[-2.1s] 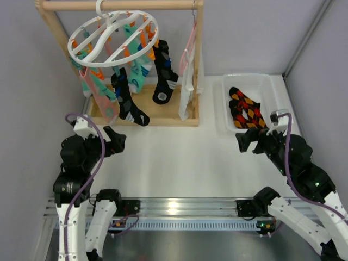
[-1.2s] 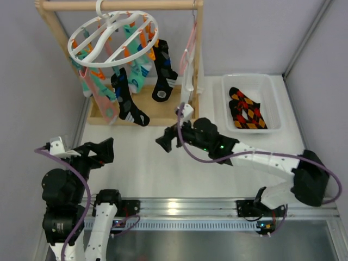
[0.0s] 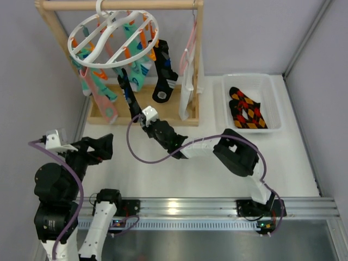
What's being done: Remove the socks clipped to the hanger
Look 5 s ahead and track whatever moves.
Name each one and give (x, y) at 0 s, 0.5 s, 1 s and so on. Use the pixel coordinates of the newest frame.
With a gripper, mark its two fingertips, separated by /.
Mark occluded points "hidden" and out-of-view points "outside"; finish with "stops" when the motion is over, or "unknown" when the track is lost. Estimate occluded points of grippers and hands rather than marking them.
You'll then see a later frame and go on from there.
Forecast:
black patterned sock: (130, 99) (138, 104) (146, 110) (156, 109) (168, 105) (172, 107) (172, 110) (172, 112) stops
pink patterned sock: (101, 98) (101, 99) (101, 99) (103, 99) (106, 100) (110, 100) (112, 98) (114, 99) (113, 100) (112, 102) (113, 106)
mint green patterned sock: (94, 80) (94, 80) (94, 79) (93, 79) (93, 83) (93, 88) (93, 85) (92, 85) (92, 87) stops
pink patterned sock: (111, 60) (111, 60) (111, 60) (111, 67) (111, 71) (109, 71) stops
robot's left gripper: (90, 138)/(111, 133) (102, 105)/(119, 97) (107, 94)/(124, 87) (118, 85)/(133, 78) (136, 78)/(150, 71) (139, 76)/(151, 69) (140, 70)/(151, 64) (142, 64)/(154, 59) (136, 73)/(149, 67) (139, 68)/(152, 62) (136, 61)/(147, 56)
robot's right gripper: (144, 122)/(144, 122) (153, 129)/(153, 129) (162, 137)/(162, 136) (173, 132)/(173, 131) (185, 126)/(185, 125) (187, 129)/(187, 129) (185, 134)/(185, 134) (184, 136)/(184, 136) (183, 136)/(183, 136) (181, 136)/(181, 136) (180, 137)/(180, 137)

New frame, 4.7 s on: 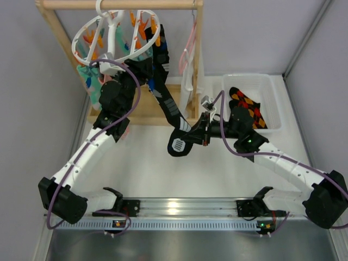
black patterned sock: (171, 113) (168, 112) (174, 133) (195, 133) (218, 129) (236, 114) (237, 103) (242, 98) stops
pink patterned sock: (113, 107) (113, 106) (113, 106) hidden (109, 97) (111, 98) (112, 102) stops
robot's left gripper: (138, 64)/(150, 58) (137, 58)/(144, 54) (141, 54)/(143, 52) (139, 66)/(151, 61) (130, 96)/(144, 91) (115, 128)/(132, 122) (106, 138)/(125, 133) (92, 139)/(112, 133) (81, 144)/(102, 135) stops
robot's right gripper: (181, 137)/(181, 136) (180, 137)/(180, 137) (180, 138)/(180, 137) (193, 132)/(193, 132) (213, 120)/(214, 120) (240, 94)/(240, 94) (237, 76)/(255, 80) (210, 109)/(226, 108) (145, 133)/(159, 123) (119, 135)/(133, 126) (119, 125)/(123, 123)

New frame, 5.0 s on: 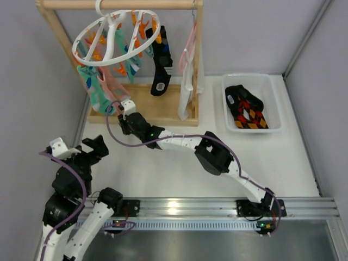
pink patterned sock: (111, 103) (119, 108) (135, 108) (138, 116) (135, 118) (136, 119) (138, 123) (141, 133) (164, 148) (209, 126) (247, 109)
mint green patterned sock: (96, 92) (98, 91) (98, 91) (102, 94) (103, 94) (103, 94) (103, 94) (103, 94) (103, 94) (101, 93) (100, 92)
pink patterned sock: (110, 77) (110, 76) (108, 77) (106, 79) stops
robot's left gripper: (80, 145)/(100, 135) (83, 145)/(101, 134) (86, 111)/(107, 101) (96, 89)/(119, 79) (95, 80)/(116, 72) (103, 76)/(117, 71) (105, 71)/(110, 70) (105, 71)/(111, 69) (105, 73)/(117, 69) (99, 105)/(122, 97) (103, 138)/(123, 131)
robot's right gripper: (119, 125)/(123, 123) (136, 133)/(137, 133) (153, 137)/(154, 137) (151, 145)/(151, 144) (149, 148)/(149, 147) (148, 150)/(148, 149) (147, 151)/(148, 151) (153, 155)/(153, 154) (166, 152)/(166, 152) (219, 124)/(219, 124) (258, 97)/(259, 97)

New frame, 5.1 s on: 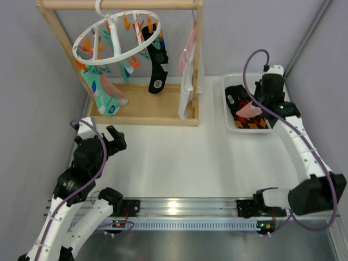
mint green patterned sock: (100, 92) (100, 92) (100, 92) (100, 92) (100, 92) (101, 90) (110, 93) (122, 97) (143, 98) (151, 103) (162, 103)
pink patterned sock: (105, 81) (104, 83) (105, 81) (105, 82) (104, 82) (104, 81) (100, 82) (101, 87) (99, 95) (108, 97) (110, 96)
robot's left gripper: (102, 140)/(122, 134) (102, 140)/(122, 133) (101, 138)/(120, 130) (106, 130)/(123, 121) (96, 114)/(114, 108) (109, 104)/(109, 104) (128, 103)/(128, 103) (142, 113)/(142, 113) (167, 115)/(167, 115) (167, 118)/(167, 118) (172, 117)/(172, 117)
robot's right gripper: (259, 97)/(259, 97) (243, 86)/(264, 89) (217, 114)/(230, 110) (210, 135)/(220, 126) (211, 141)/(222, 130) (212, 142)/(223, 131) (212, 140)/(224, 130) (210, 133)/(220, 124) (189, 104)/(201, 92) (142, 81)/(159, 69) (134, 80)/(150, 67)

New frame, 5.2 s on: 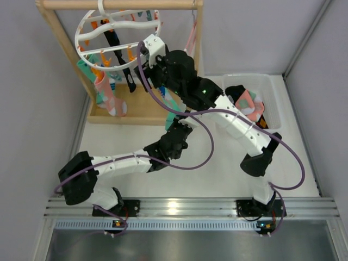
mint green patterned sock: (167, 103) (170, 104) (170, 104) (171, 108) (175, 118) (173, 129) (180, 145) (210, 143) (234, 126) (246, 110) (251, 109)
robot's left gripper: (183, 116)/(183, 116) (184, 115)/(185, 115) (183, 115)/(183, 115) (182, 115)/(182, 115) (177, 122)/(177, 122) (166, 130)/(167, 130) (173, 144)/(173, 144) (206, 148)/(206, 148) (242, 116)/(242, 116) (249, 92)/(250, 92) (232, 102)/(249, 110)
robot's right gripper: (138, 76)/(153, 63) (139, 72)/(152, 59) (137, 70)/(144, 62) (135, 65)/(138, 61) (132, 67)/(137, 61) (136, 87)/(152, 68) (184, 110)/(203, 91) (240, 121)/(264, 120) (283, 124)/(303, 131) (272, 124)/(293, 129) (265, 124)/(286, 127)

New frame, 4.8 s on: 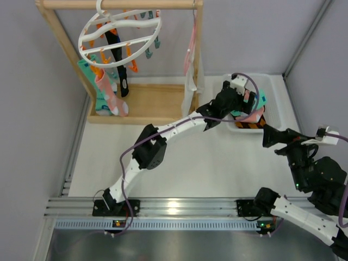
mint green patterned sock: (251, 105) (251, 117) stops
pink patterned sock: (110, 95) (110, 95) (110, 95) (110, 95) (110, 95) (110, 95) (118, 96) (129, 92) (143, 100) (152, 104) (154, 106)
robot's left gripper: (237, 95)/(254, 102) (225, 104)/(245, 113) (166, 141)/(186, 146) (102, 135)/(122, 126) (70, 139)/(89, 123) (72, 143)/(91, 129) (77, 138)/(97, 126) (86, 104)/(108, 94) (102, 82)/(124, 74) (115, 79)/(135, 70) (124, 74)/(139, 65)
robot's right gripper: (266, 124)/(288, 128) (259, 124)/(281, 126) (227, 127)/(247, 122) (164, 137)/(179, 125) (119, 124)/(133, 111) (109, 113)/(119, 104) (125, 116)/(125, 115) (143, 110)/(143, 110) (154, 113)/(155, 112) (160, 115)/(161, 114) (160, 118)/(161, 118)

